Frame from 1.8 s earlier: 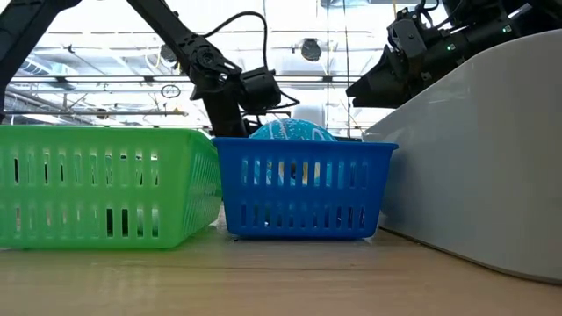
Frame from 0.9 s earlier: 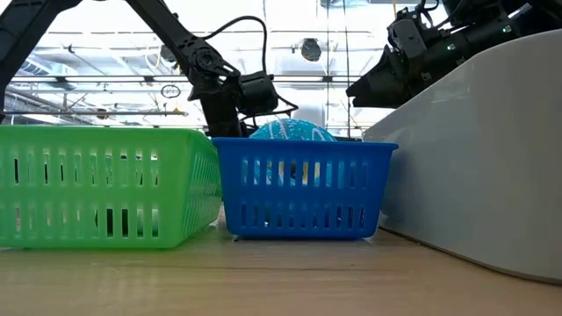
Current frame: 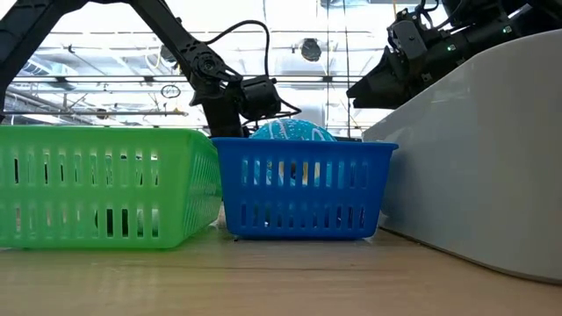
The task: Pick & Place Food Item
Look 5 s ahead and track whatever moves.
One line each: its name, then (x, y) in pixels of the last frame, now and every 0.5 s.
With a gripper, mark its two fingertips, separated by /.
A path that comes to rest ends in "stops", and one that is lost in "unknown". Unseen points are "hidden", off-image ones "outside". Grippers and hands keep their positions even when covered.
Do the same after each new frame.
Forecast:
small whitish food item: hidden hidden hidden (214, 113) (155, 118) hidden hidden hidden hidden hidden hidden
robot's left gripper: (241, 206)/(256, 207) (246, 205)/(253, 205) (249, 166)/(252, 166) (207, 94)/(202, 87) (139, 147)/(127, 141) (154, 154)/(143, 148) (181, 159)/(163, 144) (246, 128)/(241, 117) (287, 95)/(293, 89) (295, 84)/(302, 77) (278, 106)/(288, 100)

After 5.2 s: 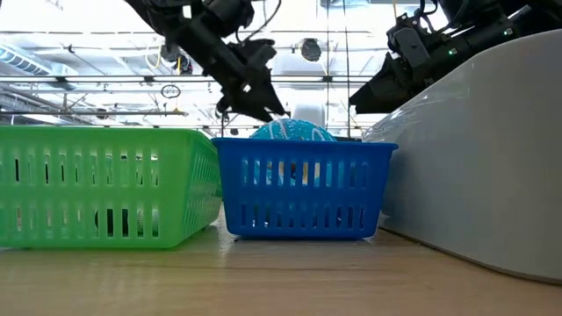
robot's left gripper: (274, 118)/(284, 111) (280, 168)/(293, 163) (273, 191)/(281, 194) (268, 205)/(273, 208) (273, 204)/(274, 205) (268, 142)/(270, 141) (216, 103)/(214, 98) (149, 55)/(134, 43) (135, 164)/(122, 159) (136, 169)/(122, 165) (157, 169)/(126, 164)

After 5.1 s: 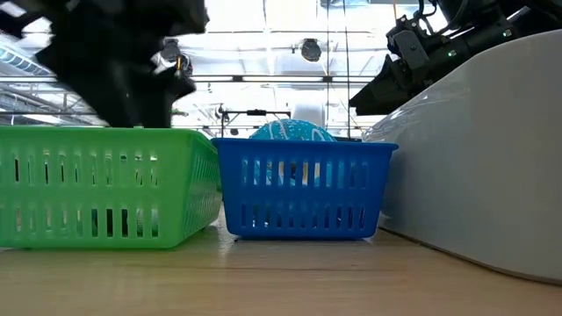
small whitish food item: hidden hidden hidden hidden hidden hidden hidden hidden (250, 94) (248, 89) (246, 76)
robot's left gripper: (169, 152)/(136, 144) (261, 54)/(271, 54) (276, 136)/(288, 132) (282, 154)/(294, 148) (245, 72)/(249, 57) (225, 104)/(231, 92) (224, 104)/(231, 94) (224, 105)/(232, 93) (247, 109)/(250, 98) (260, 84)/(260, 71) (258, 90)/(257, 78)
robot's right gripper: (349, 112)/(354, 119) (349, 112)/(354, 119) (349, 112)/(354, 119) (353, 127)/(359, 131) (312, 153)/(316, 155) (294, 198)/(298, 196) (302, 208)/(304, 206) (293, 196)/(294, 195) (268, 118)/(268, 119) (261, 103)/(261, 105) (258, 94)/(258, 96)

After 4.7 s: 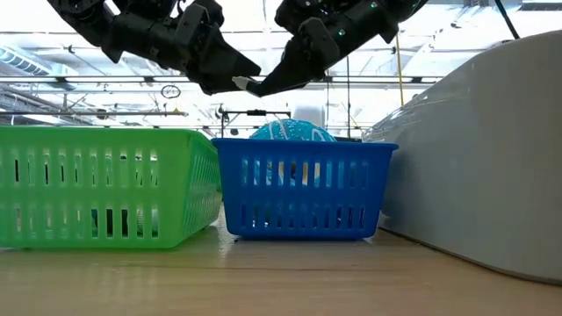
small whitish food item: (246, 85) (247, 70) (252, 80) (252, 80) (252, 79) (251, 78) (250, 79) hidden hidden (122, 118) hidden
robot's left gripper: (260, 84)/(260, 70) (255, 94)/(254, 82) (258, 86)/(257, 73) (258, 82)/(257, 78) (259, 79)/(259, 74) (261, 76)/(261, 65) (260, 77)/(260, 69) (259, 80)/(259, 77) (236, 66)/(234, 60) (159, 94)/(146, 85) (135, 179)/(111, 167)
robot's right gripper: (259, 100)/(259, 102) (259, 87)/(259, 88) (261, 89)/(261, 91) (261, 89)/(261, 91) (261, 89)/(261, 91) (261, 90)/(261, 92) (261, 90)/(261, 91) (261, 91)/(262, 93) (296, 72)/(299, 80) (300, 84)/(302, 91) (301, 89)/(303, 95)

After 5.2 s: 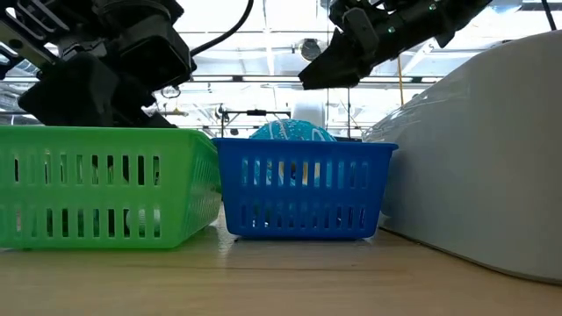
robot's left gripper: (146, 183)/(113, 165) (176, 127)/(141, 97) (238, 27)/(228, 8) (246, 58)/(244, 45) (250, 74)/(249, 63) (250, 73)/(249, 62) (249, 76)/(248, 64) (249, 76)/(248, 64) (249, 76)/(248, 64) (254, 63)/(254, 48) (256, 56)/(257, 38)
robot's right gripper: (300, 86)/(303, 94) (302, 104)/(311, 108) (319, 171)/(333, 174) (311, 199)/(325, 201) (316, 210)/(328, 210) (320, 208)/(320, 208) (320, 194)/(325, 194) (302, 191)/(317, 191) (312, 210)/(321, 209) (298, 180)/(301, 181) (281, 81)/(281, 85)

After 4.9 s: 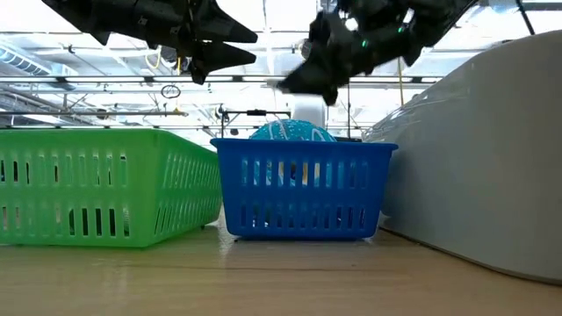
small whitish food item: (277, 85) (270, 49) (271, 46) (272, 49) (257, 46) (189, 71) (123, 120) hidden hidden hidden hidden
robot's left gripper: (256, 57)/(257, 38) (266, 52)/(266, 35) (276, 46)/(275, 29) (275, 43)/(274, 29) (271, 44)/(271, 39) (177, 62)/(169, 51) (148, 148)/(129, 130) (146, 127)/(128, 95) (134, 51)/(111, 32) (114, 55)/(87, 39) (126, 60)/(105, 46)
robot's right gripper: (281, 98)/(282, 102) (275, 61)/(275, 65) (274, 55)/(274, 61) (275, 57)/(274, 62) (285, 68)/(283, 80) (321, 49)/(317, 67) (322, 52)/(319, 68) (326, 40)/(323, 60) (382, 24)/(373, 43) (416, 30)/(409, 47) (422, 53)/(413, 68)

